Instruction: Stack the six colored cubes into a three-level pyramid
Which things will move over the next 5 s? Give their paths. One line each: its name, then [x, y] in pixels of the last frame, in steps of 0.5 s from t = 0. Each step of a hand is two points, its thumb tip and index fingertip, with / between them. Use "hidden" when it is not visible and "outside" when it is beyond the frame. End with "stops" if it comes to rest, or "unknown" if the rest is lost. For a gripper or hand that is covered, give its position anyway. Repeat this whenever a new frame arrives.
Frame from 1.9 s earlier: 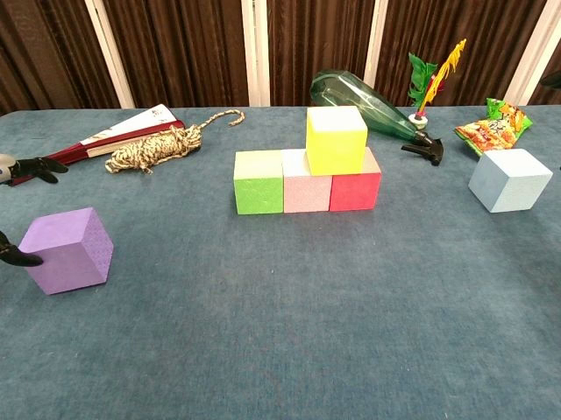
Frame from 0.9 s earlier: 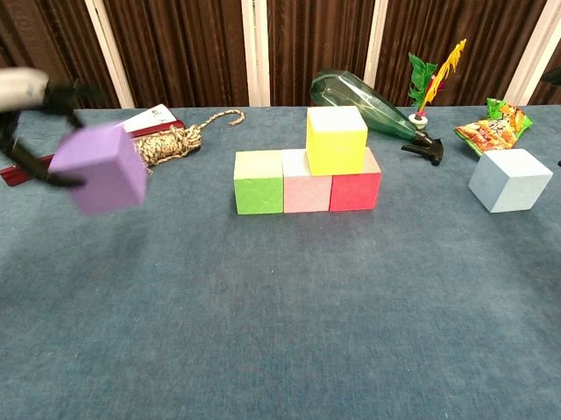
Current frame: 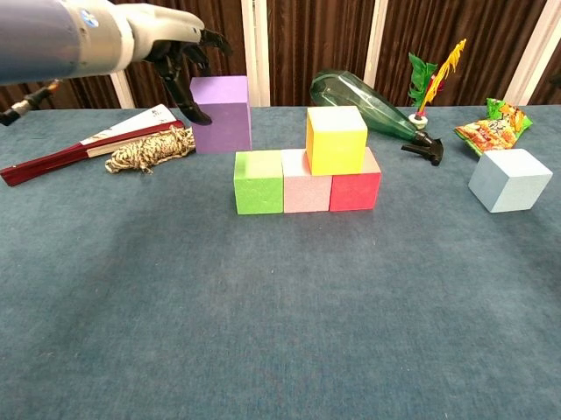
purple cube: [221, 114] [250, 129] [265, 136] [282, 140] stops
left robot hand: [211, 122]/[231, 53] [242, 136]/[258, 73] [257, 142]/[269, 82] [274, 146]/[286, 86] [280, 148]/[292, 87] [280, 148]/[290, 89] [278, 158]/[291, 97] [270, 155]/[286, 84] [217, 116]/[235, 36] [123, 71]/[145, 0] [75, 80]/[92, 0]
right robot hand: [559, 165]/[550, 81] [559, 168]/[552, 85] [559, 170]/[552, 89] [559, 171]/[551, 93] [559, 171]/[550, 95] [558, 171]/[549, 96] [558, 172]/[548, 96] [559, 176]/[550, 99] [559, 184]/[552, 112] outside [559, 186]/[531, 126]

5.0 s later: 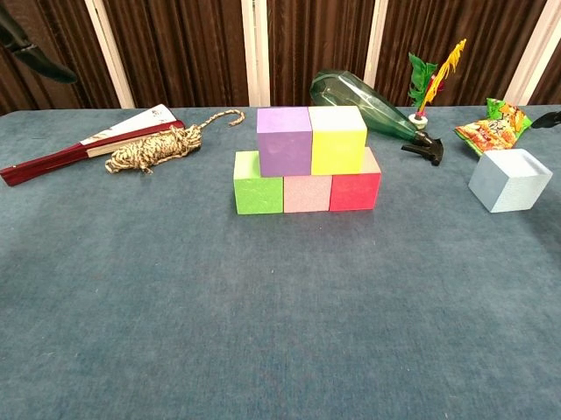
light blue cube: [510, 179] [510, 180] [517, 174] [531, 150] [509, 69] [431, 31] [362, 68] [327, 74] [307, 81] [307, 86] [306, 89]
left robot hand: [75, 80]/[92, 0] [54, 83]/[67, 0] [29, 89]/[39, 0] outside outside outside outside outside outside outside outside
right robot hand: [559, 186]/[531, 126] [528, 192]/[499, 140] [514, 190]/[492, 142] [527, 167]/[514, 116] [508, 89]/[495, 24] [424, 48]/[419, 0] [352, 84]/[338, 29] [316, 88]/[305, 33] [296, 94]/[288, 41] [295, 99]/[289, 47] [293, 102]/[288, 50]

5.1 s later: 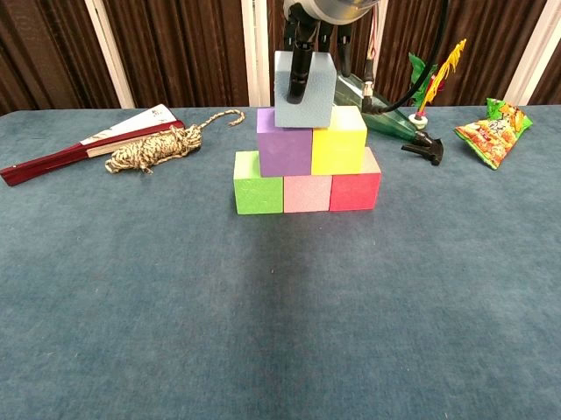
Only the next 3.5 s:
light blue cube: [305, 89] [306, 90] [314, 90] stops
right robot hand: [293, 102]/[288, 51] [295, 103]/[288, 52] [302, 104]/[295, 52] [305, 107]/[298, 55] [309, 109]/[299, 57] [318, 109]/[301, 55] [324, 104]/[302, 52] [372, 71]/[358, 20]

